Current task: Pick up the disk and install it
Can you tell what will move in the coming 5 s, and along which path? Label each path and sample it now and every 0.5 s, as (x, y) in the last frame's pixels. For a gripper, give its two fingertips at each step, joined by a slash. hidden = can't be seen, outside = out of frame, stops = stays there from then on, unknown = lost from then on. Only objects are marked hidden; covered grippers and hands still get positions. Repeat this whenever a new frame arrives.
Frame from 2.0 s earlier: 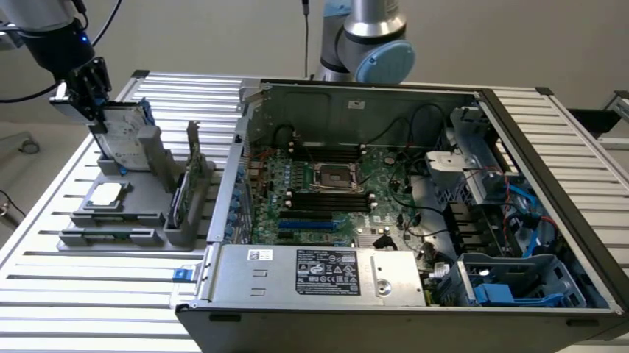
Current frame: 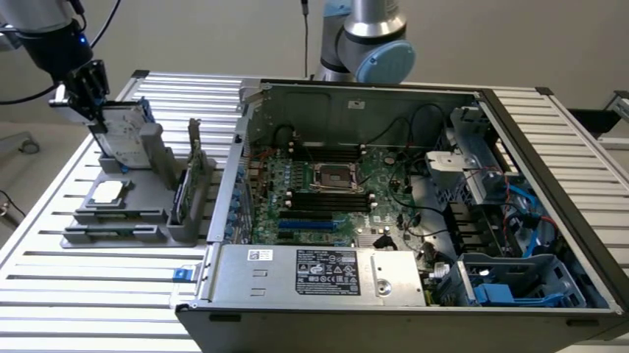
hard disk in blue caddy: (129, 136) (128, 136) (128, 136) (128, 136) (127, 137) (127, 137) (127, 137) (125, 134) (123, 131) (120, 125) (116, 114)
gripper: (108, 126)/(104, 134) (108, 127)/(103, 135) (108, 127)/(103, 136) (108, 127)/(103, 136) (107, 128)/(103, 137) (107, 128)/(103, 137) (107, 128)/(103, 137) (107, 128)/(103, 137) (106, 126)/(102, 135) (101, 116)/(96, 125) (95, 106)/(90, 114)

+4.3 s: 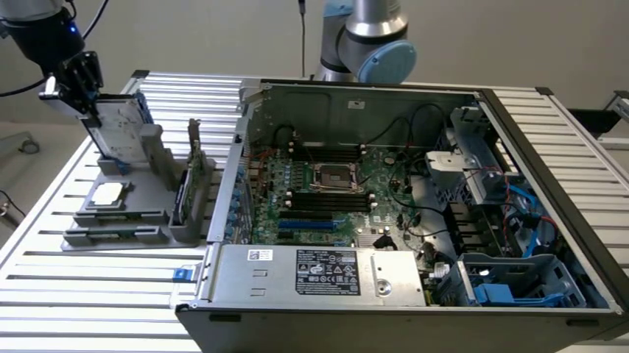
hard disk in blue caddy: (122, 129) (117, 118) (113, 107) (109, 95) (107, 84) (113, 72) (120, 59) (127, 47) (133, 35) (142, 29) (151, 24)
gripper: (103, 121)/(99, 129) (98, 110)/(93, 119) (92, 99)/(86, 107) (86, 87)/(80, 96) (82, 75)/(77, 83) (84, 61)/(78, 70) (90, 47)/(84, 55) (99, 32)/(93, 40) (108, 17)/(102, 25) (116, 2)/(111, 9) outside/(117, 4)

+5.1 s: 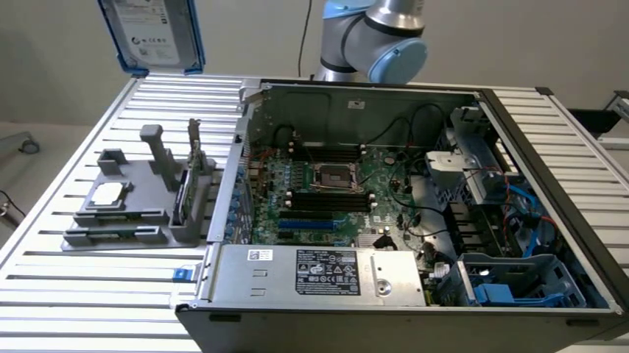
hard disk in blue caddy: (152, 24) (161, 27) (170, 30) (183, 34) (198, 37) (213, 41) (228, 44) (246, 48) (265, 52) (285, 56) (305, 61)
gripper: outside/(118, 5) (131, 2)/(125, 10) (142, 7)/(137, 15) (156, 12)/(151, 20) (171, 16)/(167, 25) (187, 21)/(184, 30) (204, 25)/(201, 35) (222, 30)/(219, 40) (239, 35)/(238, 45) (258, 40)/(258, 51) (277, 45)/(277, 56)

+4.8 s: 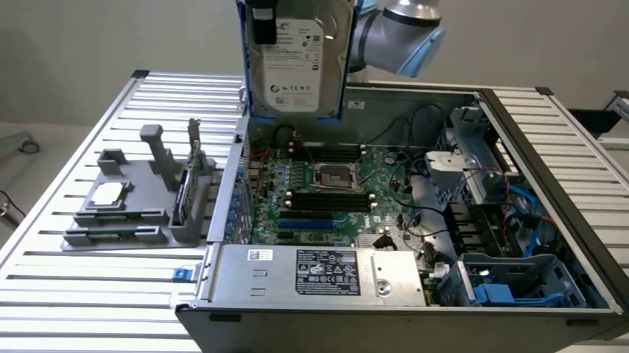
hard disk in blue caddy: (297, 59) (317, 63) (338, 68) (360, 72) (381, 76) (402, 81) (425, 87) (446, 95) (466, 103) (486, 113) (504, 123)
gripper: (270, 43)/(270, 54) (289, 48)/(290, 60) (309, 54)/(310, 66) (328, 60)/(331, 72) (348, 65)/(351, 79) (367, 72)/(372, 85) (386, 78)/(392, 93) (406, 85)/(413, 100) (424, 93)/(432, 109) (442, 102)/(451, 119) (460, 112)/(471, 130)

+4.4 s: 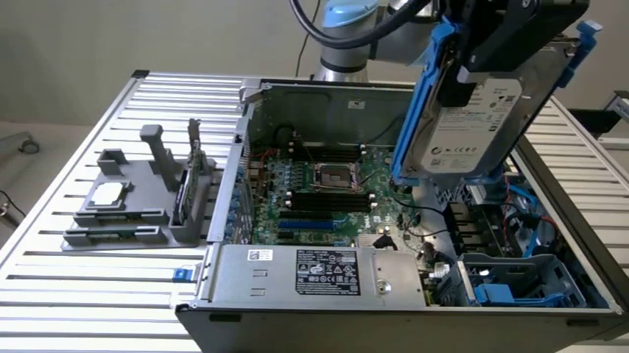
hard disk in blue caddy: (483, 111) (501, 121) (519, 131) (537, 141) (555, 156) (569, 168) (576, 176) (577, 183) (576, 189) (576, 195) (576, 201)
gripper: (438, 101)/(448, 117) (456, 110)/(467, 127) (474, 120)/(486, 139) (492, 131)/(505, 151) (510, 144)/(524, 165) (523, 156)/(539, 178) (527, 161)/(543, 182) (535, 169)/(550, 190) (536, 176)/(551, 197) (535, 183)/(549, 204) (532, 187)/(545, 209)

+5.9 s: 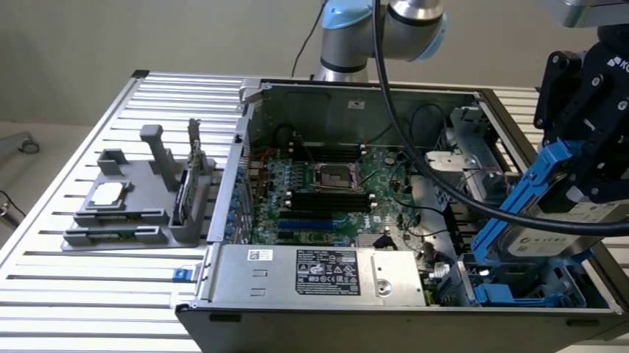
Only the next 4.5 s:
hard disk in blue caddy: (575, 210) (574, 212) (573, 215) (571, 218) (570, 222) (568, 225) (566, 229) stops
gripper: (531, 194)/(544, 215) (531, 197)/(543, 218) (530, 199)/(542, 220) (528, 203)/(540, 224) (528, 206)/(540, 227) (528, 211)/(539, 232) (527, 214)/(539, 236) stops

